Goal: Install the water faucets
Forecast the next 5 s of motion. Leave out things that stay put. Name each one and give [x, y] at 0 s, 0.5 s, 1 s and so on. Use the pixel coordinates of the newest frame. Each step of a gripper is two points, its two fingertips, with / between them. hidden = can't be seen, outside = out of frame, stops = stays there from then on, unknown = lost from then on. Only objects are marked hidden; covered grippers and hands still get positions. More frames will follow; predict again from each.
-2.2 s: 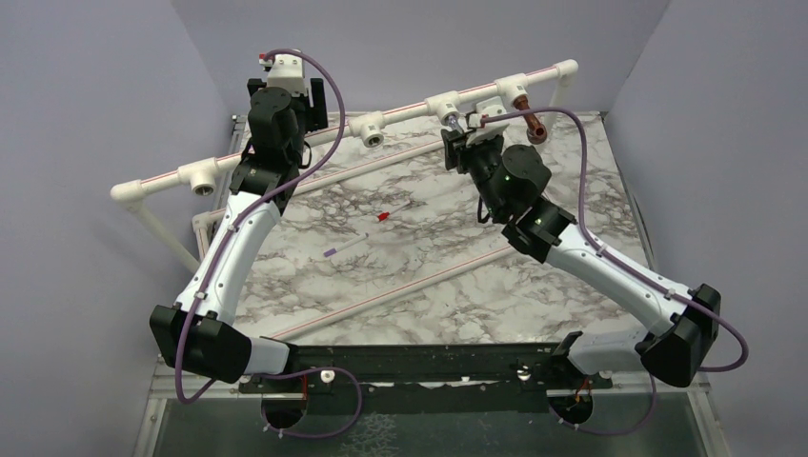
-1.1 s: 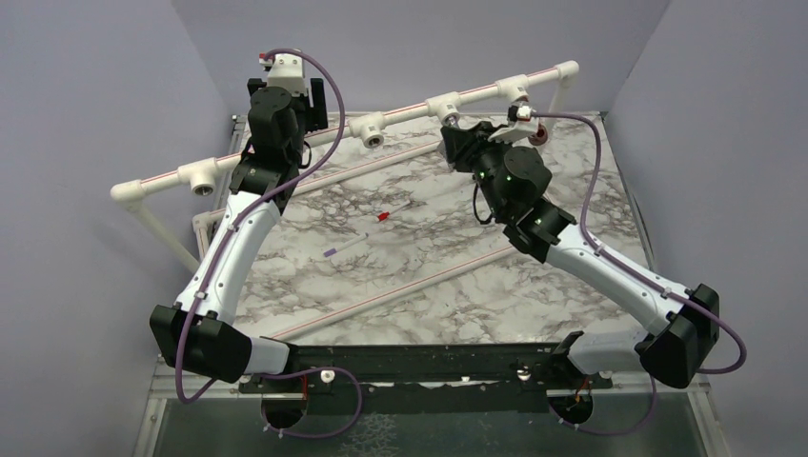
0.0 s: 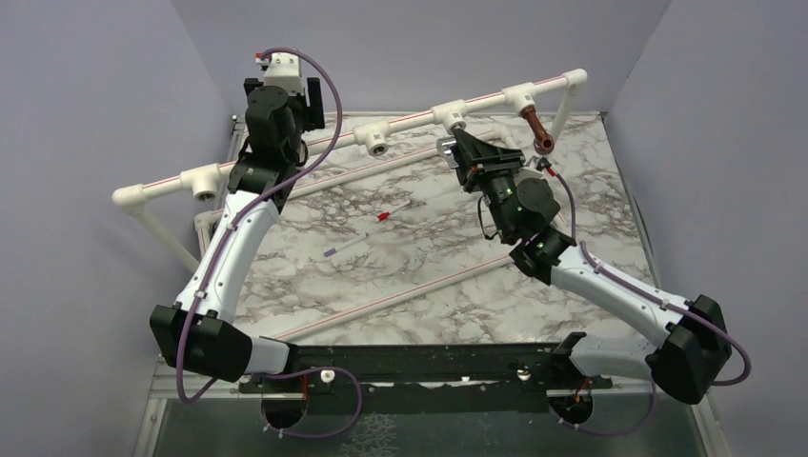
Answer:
robot's left gripper: [273, 97]/[310, 97] [271, 96]/[309, 96] [272, 96]/[309, 96] [272, 96]/[309, 96] [273, 96]/[310, 95] [271, 95]/[311, 92] [275, 79]/[316, 75] [309, 99]/[350, 106] [319, 123]/[360, 139] [325, 130]/[365, 148] [333, 133]/[373, 153]
robot's right gripper: [457, 131]/[453, 139] [465, 133]/[460, 155] [492, 151]/[507, 159] [479, 173]/[516, 152] [469, 179]/[491, 146] [458, 159]/[473, 132] [451, 150]/[462, 130] [451, 139]/[454, 135] [453, 138]/[458, 133] [459, 133]/[465, 131] [466, 133]/[467, 136]

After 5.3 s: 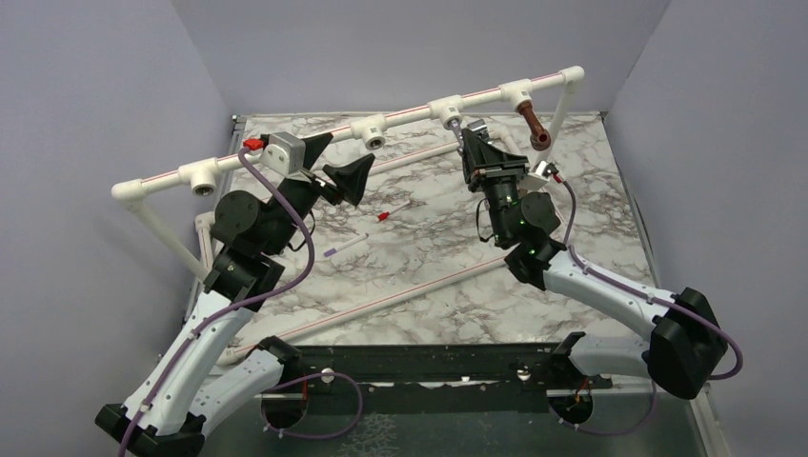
robot's right gripper: [463, 133]/[461, 136] [465, 135]/[456, 149] [475, 147]/[467, 170] [479, 167]/[488, 181] [478, 173]/[511, 162] [467, 172]/[499, 138] [461, 165]/[478, 134] [461, 144]/[473, 123] [461, 136]/[466, 129] [459, 138]/[464, 133] [457, 140]/[464, 135]

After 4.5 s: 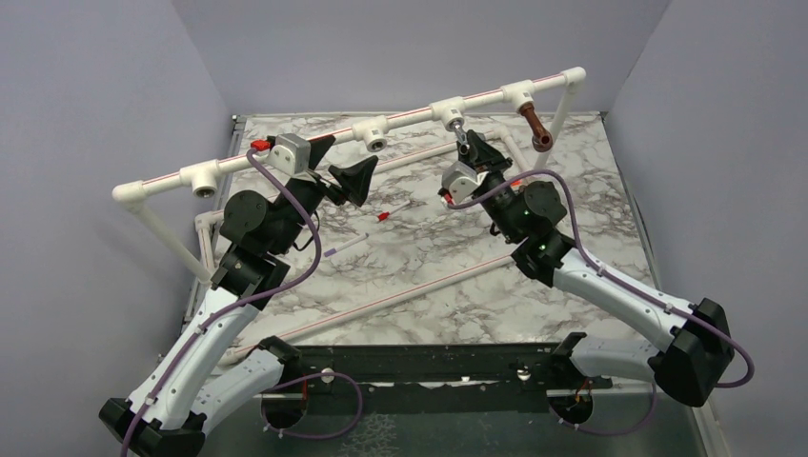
robot's right gripper: [460, 137]/[464, 133] [457, 140]/[464, 135] [456, 138]/[462, 139] [458, 137]/[459, 141] [461, 139]/[460, 145] [466, 134]/[461, 149] [484, 139]/[481, 157] [494, 151]/[518, 155] [473, 172]/[500, 146] [474, 170]/[489, 144] [464, 158]/[473, 136]

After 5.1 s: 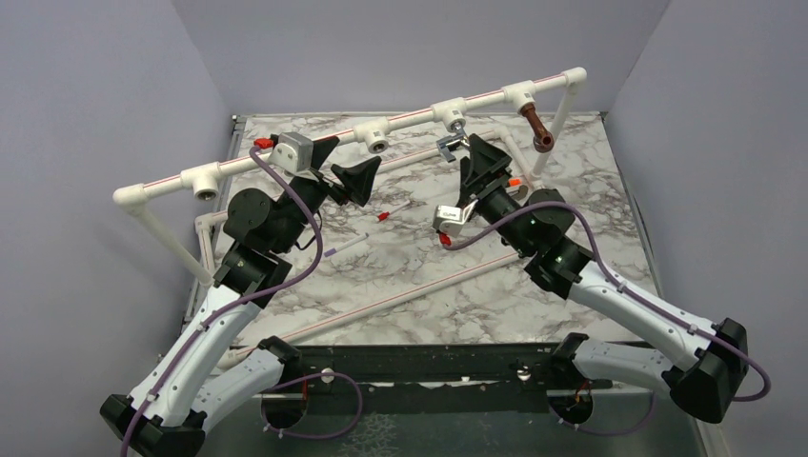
chrome faucet: [456, 143] [456, 143] [456, 143] [456, 139] [461, 132] [471, 130] [473, 132] stops
robot's right gripper: [461, 158]/[468, 137] [451, 152]/[454, 136] [454, 143]/[456, 136] [455, 145]/[459, 137] [455, 139]/[462, 134] [459, 133]/[465, 133] [462, 132]/[464, 135] [461, 132]/[460, 137] [456, 136]/[455, 151] [466, 152]/[474, 167] [466, 161]/[490, 154]

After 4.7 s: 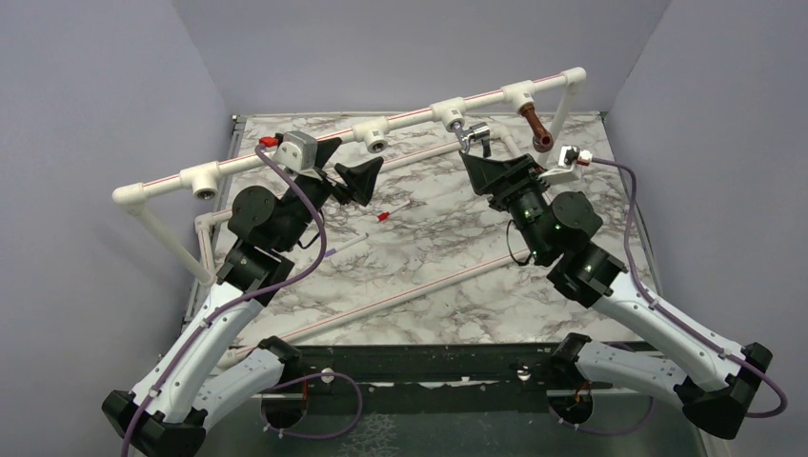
chrome faucet: [472, 136] [472, 136] [472, 136] [472, 136] [472, 136] [472, 136] [472, 137] [470, 141] [464, 146] stops
robot's right gripper: [467, 156]/[482, 166] [463, 173]/[493, 150] [471, 180]/[494, 145] [467, 166]/[477, 140] [459, 147]/[461, 131] [461, 137]/[463, 123] [461, 132]/[463, 126] [459, 134]/[464, 127] [453, 137]/[462, 131] [455, 134]/[462, 135] [467, 136]/[467, 141]

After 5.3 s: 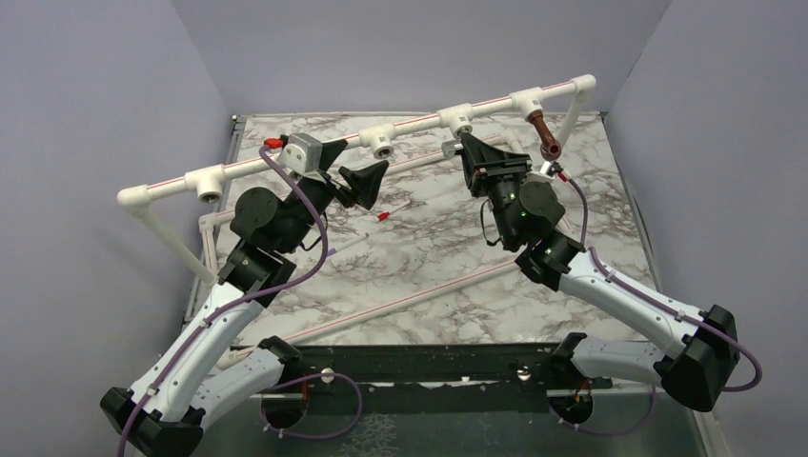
chrome faucet: [461, 145] [461, 145] [461, 145] [461, 145] [461, 145] [461, 145] [461, 145] [461, 145] [461, 142] [469, 135] [480, 133]
robot's right gripper: [467, 135]/[465, 141] [473, 131]/[466, 146] [489, 136]/[484, 155] [493, 151]/[513, 159] [473, 182]/[503, 154] [472, 172]/[488, 143] [462, 160]/[473, 137] [457, 151]/[465, 134] [457, 142]/[461, 137] [461, 136]/[468, 132] [468, 132]/[474, 133]

